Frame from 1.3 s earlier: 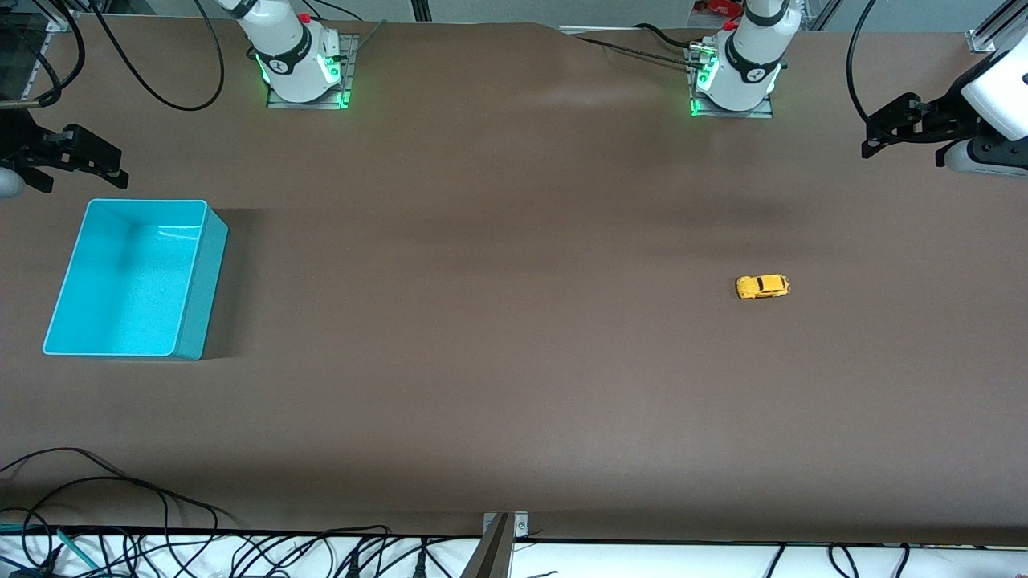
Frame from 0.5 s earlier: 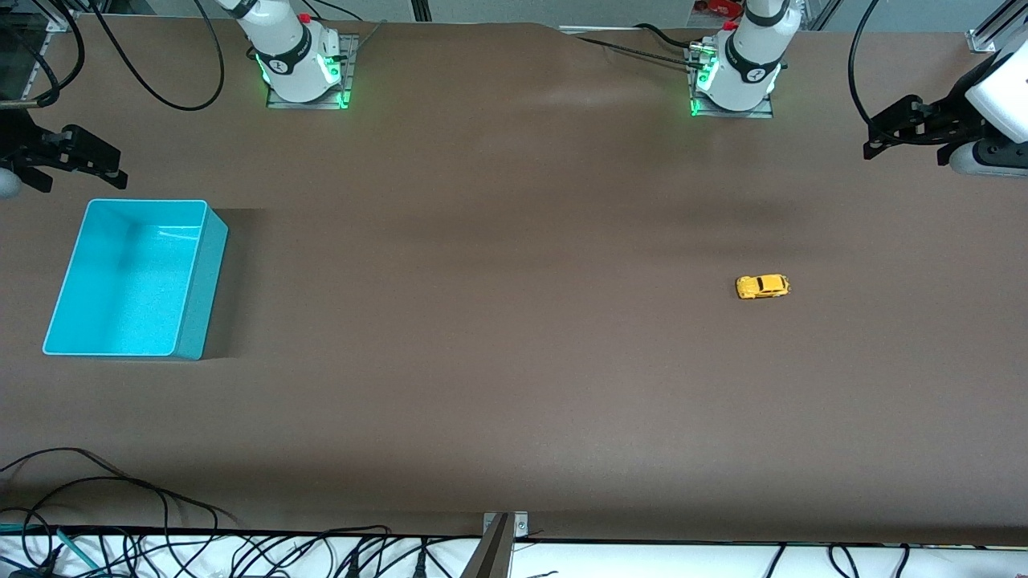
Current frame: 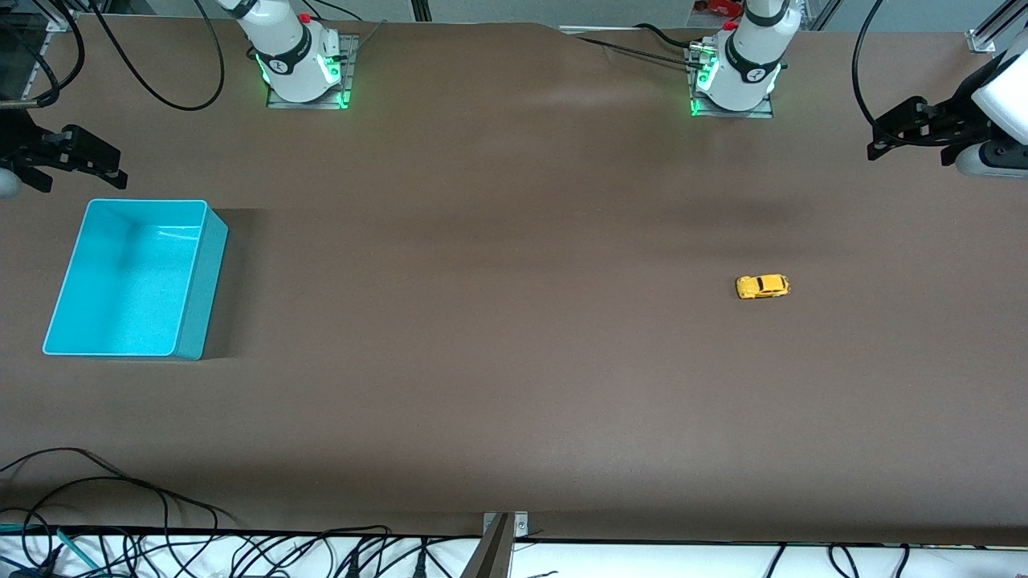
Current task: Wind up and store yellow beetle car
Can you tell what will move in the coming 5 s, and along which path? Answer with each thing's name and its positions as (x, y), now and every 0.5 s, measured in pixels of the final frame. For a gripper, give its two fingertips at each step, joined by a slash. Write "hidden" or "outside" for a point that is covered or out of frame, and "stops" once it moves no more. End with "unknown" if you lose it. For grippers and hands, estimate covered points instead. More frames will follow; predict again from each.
robot's left gripper: (873, 152)/(940, 157) (876, 152)/(943, 157) (876, 152)/(943, 157) (876, 152)/(943, 157) (879, 153)/(946, 157) (878, 154)/(944, 159) (875, 161)/(941, 165) (873, 190)/(935, 192) (858, 218)/(916, 218) (843, 246)/(896, 245) (820, 263)/(869, 262)

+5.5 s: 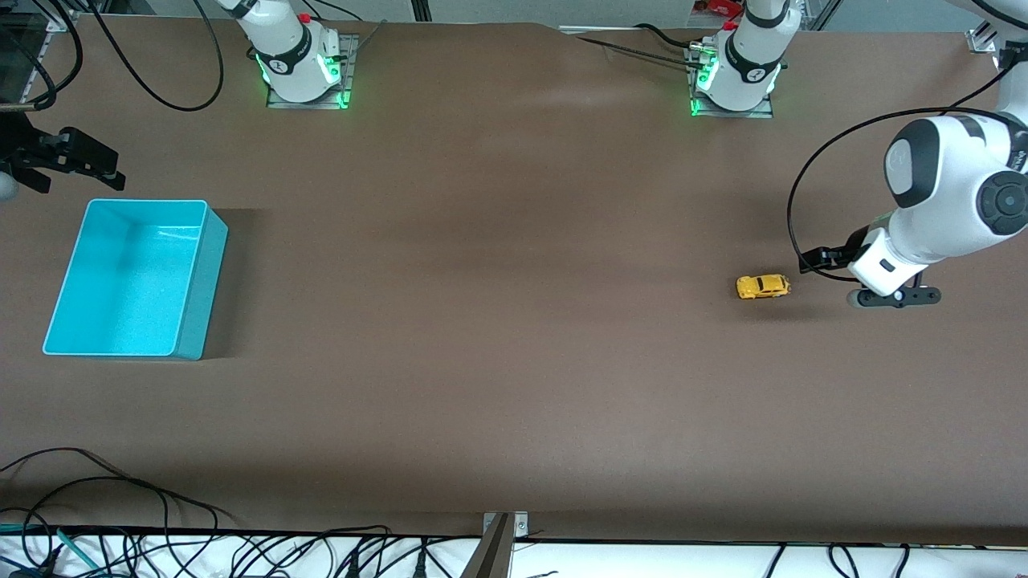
yellow beetle toy car: (763, 286) (763, 286) (763, 286) (763, 286) (763, 286) (763, 286) (764, 285) (765, 285) (770, 284) (784, 286) (807, 286)
robot's left gripper: (802, 266)/(848, 265) (785, 251)/(826, 270) (784, 252)/(808, 290) (765, 260)/(777, 300) (762, 264)/(771, 303) (761, 266)/(768, 301) (763, 275)/(763, 294) (763, 275)/(762, 294) (769, 275)/(769, 294) (785, 277)/(786, 296) (809, 277)/(810, 296)

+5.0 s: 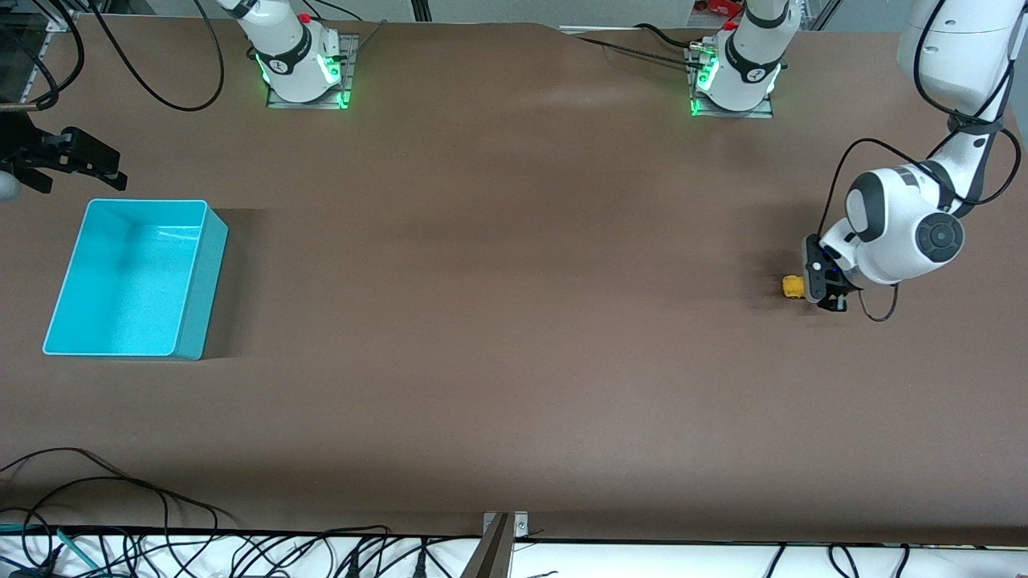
yellow beetle toy car: (808, 286) (825, 286) (821, 287) (748, 285) (588, 279) (395, 271) (254, 265) stops
robot's left gripper: (810, 277)/(812, 296) (829, 277)/(830, 296) (827, 277)/(829, 300) (829, 271)/(832, 311) (832, 275)/(837, 315) (844, 280)/(852, 321) (874, 275)/(887, 318) (888, 266)/(904, 311) (898, 229)/(937, 274) (899, 187)/(954, 222) (896, 161)/(962, 183)
robot's right gripper: (52, 186)/(121, 183) (52, 186)/(121, 183) (52, 186)/(121, 183) (52, 186)/(121, 183) (52, 186)/(121, 183) (52, 186)/(121, 183) (52, 186)/(121, 183) (54, 185)/(121, 186) (104, 202)/(158, 222) (186, 232)/(218, 268) (229, 246)/(237, 287)

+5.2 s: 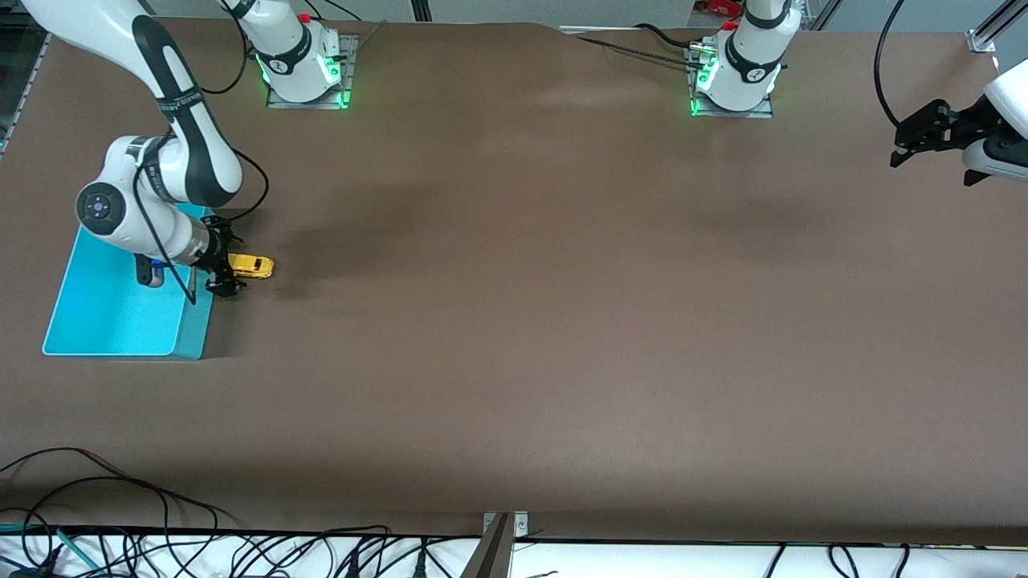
yellow beetle toy car: (247, 267) (247, 267) (246, 264) (232, 260) (179, 254) (144, 246) (142, 248) (159, 257) stops
robot's left gripper: (895, 160)/(962, 178) (883, 160)/(950, 171) (872, 161)/(940, 173) stops
robot's right gripper: (237, 245)/(241, 285) (249, 247)/(248, 281) (253, 257)/(252, 277) (236, 253)/(237, 276) (178, 244)/(186, 268) (137, 233)/(155, 249) (140, 238)/(161, 246) (135, 240)/(169, 253) (77, 229)/(123, 247) (9, 220)/(61, 239) (24, 229)/(83, 240)

